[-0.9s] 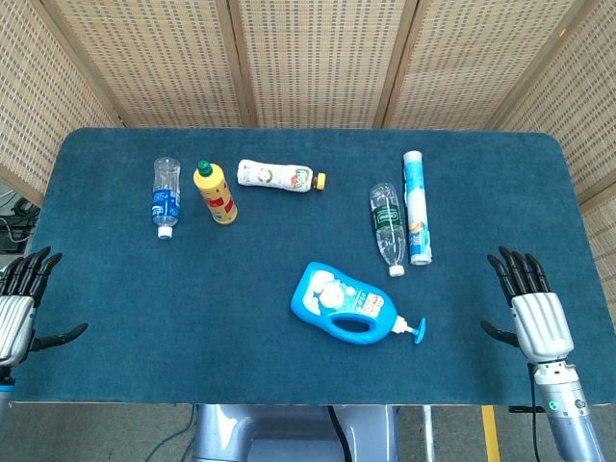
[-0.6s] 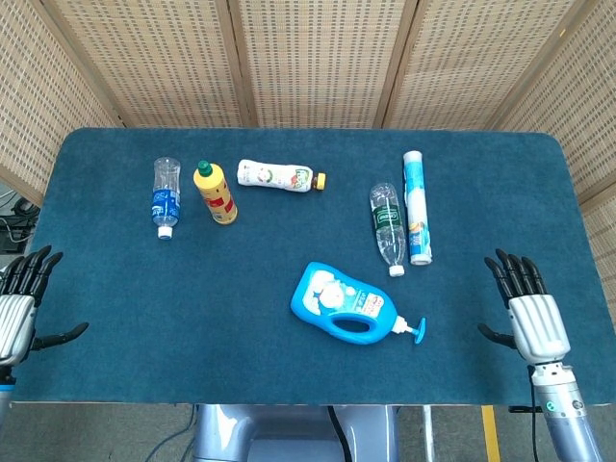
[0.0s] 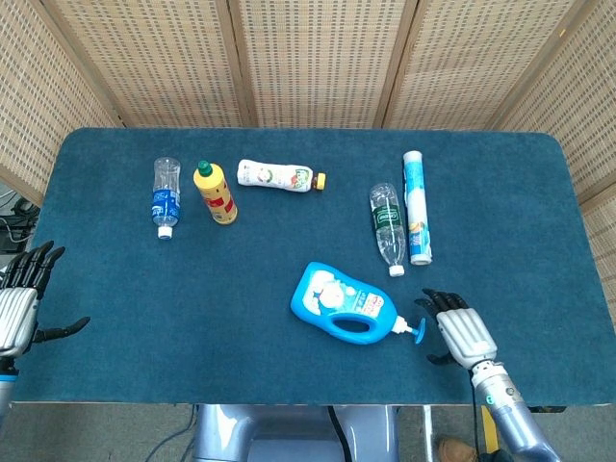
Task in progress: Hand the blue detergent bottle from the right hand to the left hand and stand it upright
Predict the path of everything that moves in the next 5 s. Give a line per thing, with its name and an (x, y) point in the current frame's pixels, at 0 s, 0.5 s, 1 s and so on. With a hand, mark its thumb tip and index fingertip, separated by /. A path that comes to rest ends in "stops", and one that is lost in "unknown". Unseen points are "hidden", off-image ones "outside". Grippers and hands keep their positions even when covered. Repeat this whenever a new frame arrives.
blue detergent pump bottle: (346, 304) (346, 303) (346, 303) (345, 289) (330, 303) (308, 299) (284, 276) (266, 250) (265, 242) (265, 236) (265, 237)
left robot hand: (90, 319)/(64, 248) (88, 319)/(63, 248) (88, 319)/(64, 248) (89, 318)/(65, 248) (92, 316)/(69, 247) (102, 310)/(82, 239) (116, 302)/(102, 230) (158, 292)/(156, 225) (220, 288)/(239, 244) (243, 290)/(266, 256) (259, 287)/(275, 260)
right robot hand: (427, 357)/(415, 301) (406, 356)/(400, 313) (401, 337)/(396, 302) (400, 321)/(397, 301) (393, 325)/(385, 297) (374, 320)/(369, 292) (351, 305)/(350, 280) (329, 290)/(331, 265) (322, 285)/(326, 263) stops

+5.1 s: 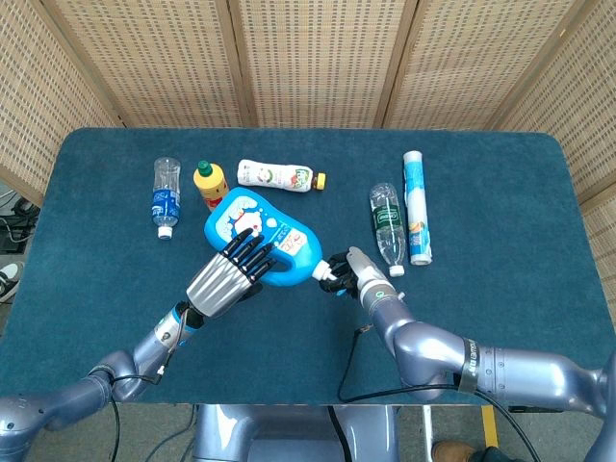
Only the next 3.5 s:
blue detergent pump bottle: (266, 238) (266, 244) (262, 246) (259, 252) (255, 276) (235, 278) (218, 287) (232, 291)
left robot hand: (262, 286)/(276, 261) (267, 285)/(276, 262) (264, 279)/(279, 257) (260, 279)/(275, 255) (248, 280)/(263, 253) (213, 274)/(230, 253) (198, 273)/(220, 254) (210, 270)/(236, 254)
right robot hand: (322, 285)/(327, 264) (321, 290)/(325, 269) (319, 290)/(323, 269) (317, 289)/(323, 257) (323, 280)/(342, 217) (368, 261)/(390, 193) (415, 259)/(436, 192) (439, 261)/(458, 192)

